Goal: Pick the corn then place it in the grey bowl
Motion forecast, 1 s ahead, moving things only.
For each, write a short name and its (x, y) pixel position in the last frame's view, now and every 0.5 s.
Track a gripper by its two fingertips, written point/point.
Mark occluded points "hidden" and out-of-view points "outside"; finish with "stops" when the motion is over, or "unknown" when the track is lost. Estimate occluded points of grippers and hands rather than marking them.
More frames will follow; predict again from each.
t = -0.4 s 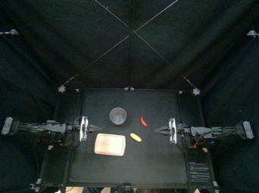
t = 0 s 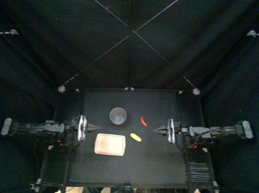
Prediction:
right gripper: (153, 131)/(153, 130) (151, 135)/(151, 131) (140, 141)/(140, 139)

